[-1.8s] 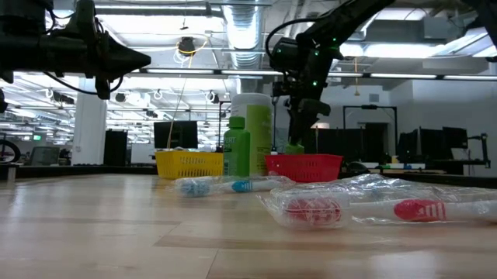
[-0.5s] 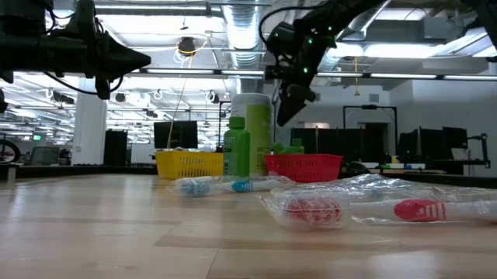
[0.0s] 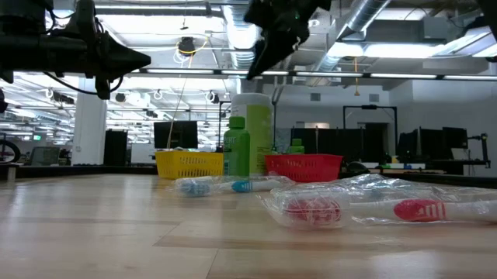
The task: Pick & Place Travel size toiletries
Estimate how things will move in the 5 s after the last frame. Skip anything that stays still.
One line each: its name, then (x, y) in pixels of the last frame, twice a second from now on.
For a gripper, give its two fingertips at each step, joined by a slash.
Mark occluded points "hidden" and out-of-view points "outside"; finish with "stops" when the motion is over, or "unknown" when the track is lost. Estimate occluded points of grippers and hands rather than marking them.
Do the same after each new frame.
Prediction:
small green bottle: (237, 148) (237, 148) (237, 148) (237, 148) (238, 144) (252, 135) (280, 129) (309, 124) (314, 132) (313, 143) (312, 154)
robot's right gripper: (255, 74)/(249, 79) (253, 100)/(235, 105) (255, 121)/(234, 125) (247, 125)/(233, 127) (241, 125)/(235, 125) (260, 83)/(256, 85) (305, 77)/(306, 79) (311, 96)/(314, 98) (315, 127)/(319, 127) (309, 138)/(313, 138) (308, 139)/(313, 140)

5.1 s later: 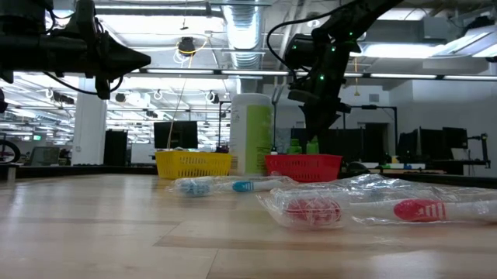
robot's left gripper: (151, 61)/(151, 60) (151, 60)/(151, 60) (151, 60)/(151, 60) (151, 60)/(151, 60) (150, 47)/(150, 47) (146, 32)/(146, 31) (142, 10)/(142, 10) outside outside (244, 86)/(253, 77) (257, 158)/(272, 152)
robot's right gripper: (308, 139)/(314, 140) (307, 138)/(314, 139) (293, 61)/(301, 68) outside outside (399, 31)/(398, 31) (401, 64)/(401, 64) (399, 74)/(399, 74) stops

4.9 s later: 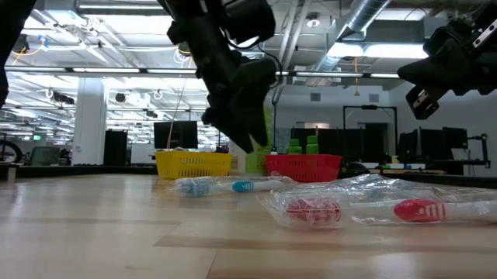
wrapped blue toothbrush: (234, 186) (231, 185) (228, 184) (166, 88) hidden hidden hidden hidden hidden hidden hidden
robot's left gripper: (253, 152)/(267, 146) (251, 180)/(269, 181) (239, 191)/(246, 192) (207, 108)/(207, 107) outside outside outside (161, 22)/outside (272, 64)/(283, 45) (306, 93)/(322, 79) (318, 78)/(336, 61)

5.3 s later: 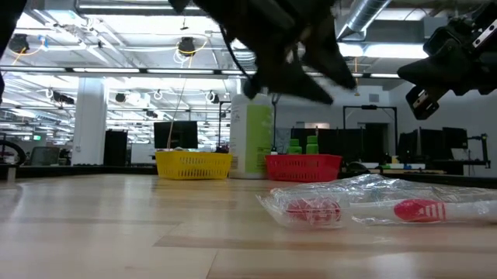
plastic-wrapped toothbrush: (346, 185) (346, 185) (331, 185) (281, 149) (215, 58) hidden hidden hidden hidden hidden hidden
robot's left gripper: (333, 101)/(354, 87) (328, 163)/(355, 159) (298, 197)/(322, 204) (275, 197)/(284, 199) (265, 129)/(266, 129) outside outside outside outside outside outside

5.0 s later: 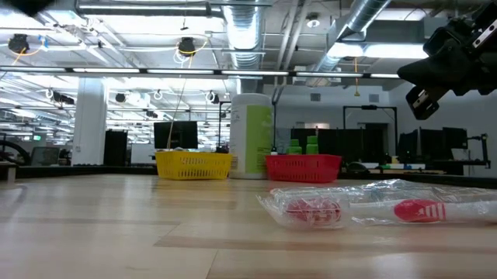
wrapped blue toothbrush: (429, 195) (429, 195) (429, 195) (429, 195) (429, 195) (429, 195) (346, 187) (336, 186) (330, 186) (317, 186) (283, 185)
wrapped red toothbrush: (388, 208) (388, 208) (388, 208) (388, 208) (388, 208) (387, 209) (323, 193) (285, 189) (262, 186) (253, 185) (222, 184)
robot's left gripper: outside (241, 5)/outside (314, 60)/(329, 33) (405, 74)/(437, 53) (435, 147)/(471, 146) (418, 184)/(444, 195) (344, 196)/(360, 205) (267, 156)/(277, 159) (304, 104)/(317, 97) (299, 183)/(307, 184) (251, 197)/(255, 202)

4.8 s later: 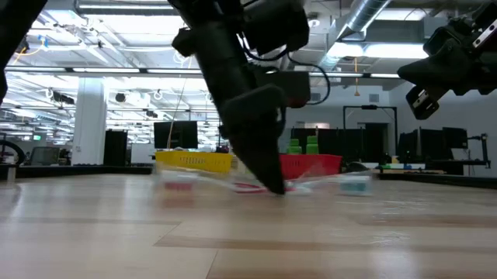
wrapped blue toothbrush: (297, 185) (262, 185) (262, 185) (262, 185) (261, 185) (258, 183) (223, 127) (180, 48) hidden hidden hidden
wrapped red toothbrush: (239, 183) (196, 184) stops
robot's left gripper: (275, 193)/(281, 196) (233, 145)/(235, 142) (233, 124)/(238, 119) (223, 157)/(225, 155) (233, 182)/(233, 183) (230, 188)/(230, 189) (227, 139)/(227, 138) (70, 22)/(67, 19) outside outside outside

